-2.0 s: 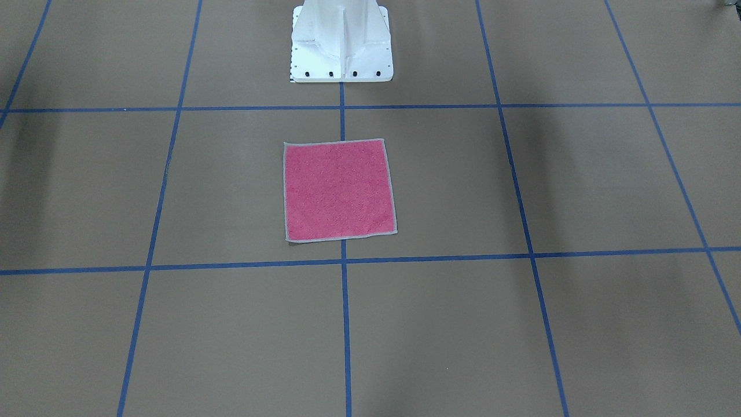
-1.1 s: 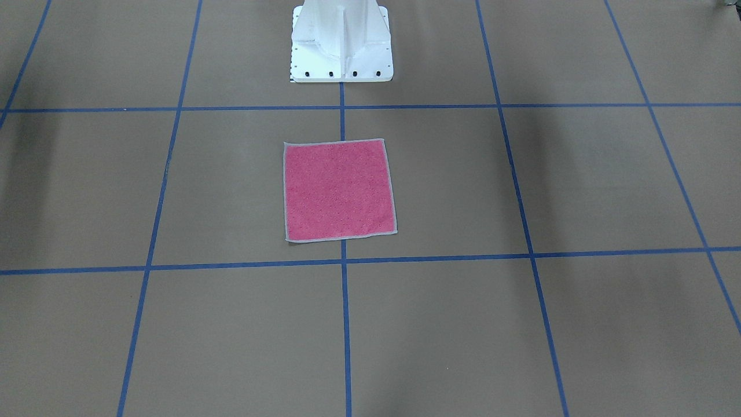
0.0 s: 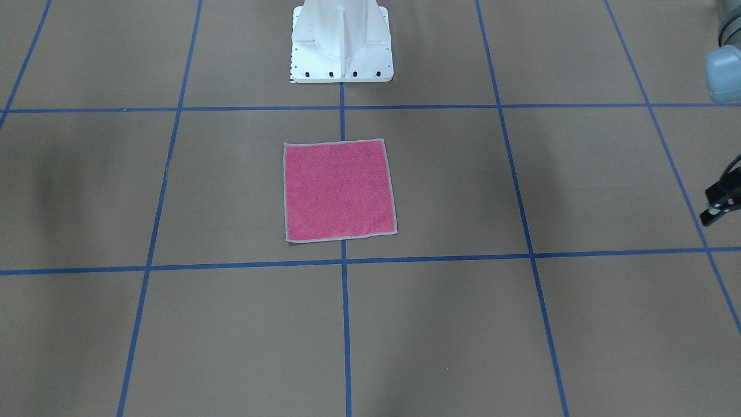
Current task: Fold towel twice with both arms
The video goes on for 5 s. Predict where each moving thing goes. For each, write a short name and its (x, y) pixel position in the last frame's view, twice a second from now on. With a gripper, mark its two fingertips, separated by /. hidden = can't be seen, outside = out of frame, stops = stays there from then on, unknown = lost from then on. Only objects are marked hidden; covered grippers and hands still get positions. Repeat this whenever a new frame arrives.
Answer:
robot's left gripper: outside/(708, 221) (580, 227)/(536, 222) (473, 201)/(436, 203) (420, 159)/(385, 161) (395, 141)/(361, 142) (387, 145)/(354, 147) (387, 148)/(354, 151) (384, 149)/(353, 152) stops
robot's right gripper: outside (30, 231)/outside (126, 221)/(77, 231) (152, 219)/(106, 227) stops

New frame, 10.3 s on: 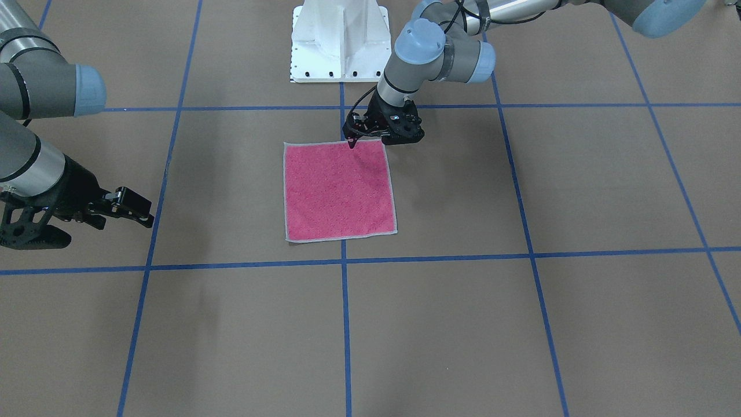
robot's left gripper: (382, 145)/(350, 147) (381, 145)/(350, 148) (374, 146)/(351, 148) (365, 148)/(358, 148) (357, 145)/(356, 145) stops
robot's right gripper: (152, 223)/(107, 225) (151, 223)/(107, 225) (151, 223)/(107, 225) (151, 224)/(107, 226) (153, 222)/(109, 224) (196, 195)/(154, 196) (272, 163)/(235, 162) (303, 150)/(267, 148) (308, 142)/(273, 141) (306, 144)/(277, 143) (301, 145)/(286, 145)

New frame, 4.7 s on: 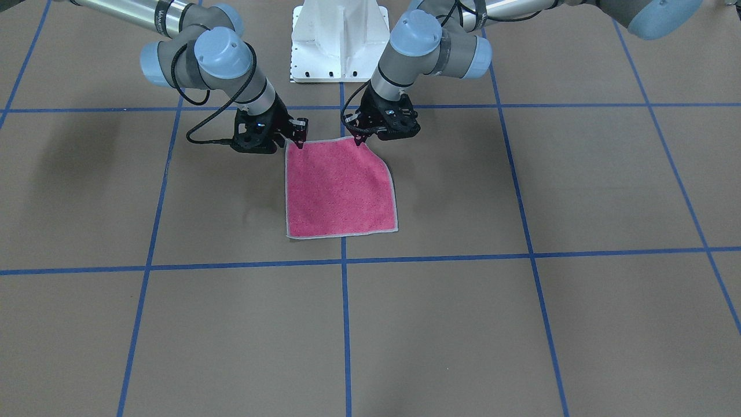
pink and grey towel: (339, 189) (339, 188) (339, 188) (339, 192) (340, 198) (343, 204) (343, 209) (343, 213) stops
robot's left gripper: (356, 145)/(356, 145) (357, 145)/(356, 146) (353, 144)/(353, 144) (352, 154)/(351, 154) (360, 167)/(359, 167) (363, 180)/(362, 180) (364, 194)/(364, 195) (368, 200)/(367, 200) (366, 203)/(364, 204) (374, 203)/(357, 208) (387, 201)/(352, 212)
robot's right gripper: (303, 145)/(283, 144) (294, 145)/(294, 145) (296, 142)/(296, 142) (286, 152)/(286, 152) (290, 169)/(289, 169) (289, 185)/(289, 185) (288, 191)/(287, 191) (291, 199)/(291, 199) (288, 203)/(287, 203) (299, 207)/(274, 202) (304, 207)/(267, 200)

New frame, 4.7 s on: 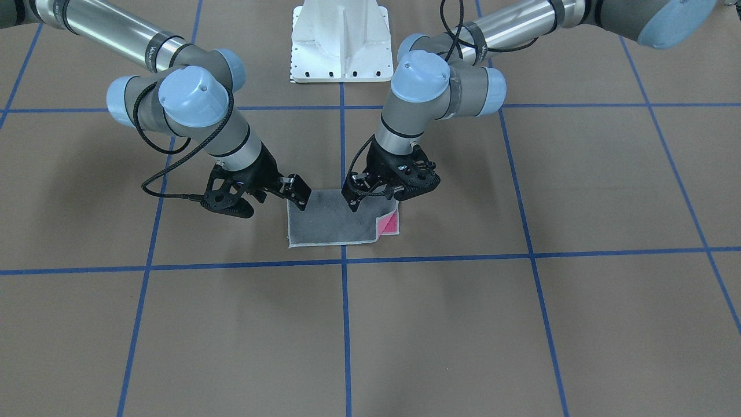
robot's left gripper: (383, 201)/(353, 210) (385, 201)/(349, 212) (377, 208)/(342, 219) (384, 224)/(350, 235) (405, 244)/(370, 257) (422, 258)/(386, 272) (433, 264)/(395, 278) stops
robot's right gripper: (303, 207)/(266, 200) (303, 207)/(266, 200) (302, 207)/(265, 200) (302, 207)/(264, 200) (301, 206)/(263, 199) (296, 199)/(260, 190) (305, 193)/(272, 181) (308, 198)/(276, 185) (311, 203)/(282, 191) (310, 204)/(284, 193) (305, 206)/(284, 198)

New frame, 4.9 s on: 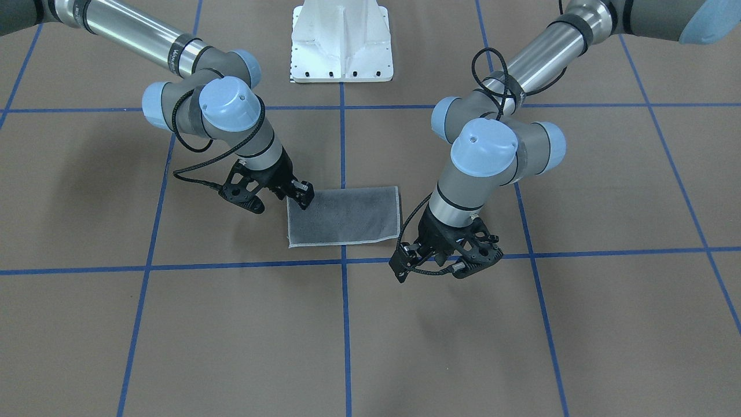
pink and grey towel: (344, 217) (343, 213) (343, 209) (351, 183) (361, 153) (364, 148) stops
robot's left gripper: (436, 266)/(400, 280) (436, 266)/(399, 280) (436, 266)/(400, 279) (439, 266)/(403, 280) (446, 266)/(410, 280) (447, 266)/(411, 280) (445, 265)/(409, 278) (434, 248)/(397, 260) (421, 198)/(386, 209) (387, 151)/(354, 159) (380, 142)/(348, 149)
robot's right gripper: (307, 206)/(284, 196) (298, 205)/(291, 202) (297, 191)/(296, 191) (314, 152)/(314, 152) (355, 108)/(355, 108) (379, 99)/(373, 100) (394, 107)/(363, 108) (337, 145)/(298, 144) (254, 197)/(215, 196) (227, 221)/(187, 219) (225, 224)/(186, 222)

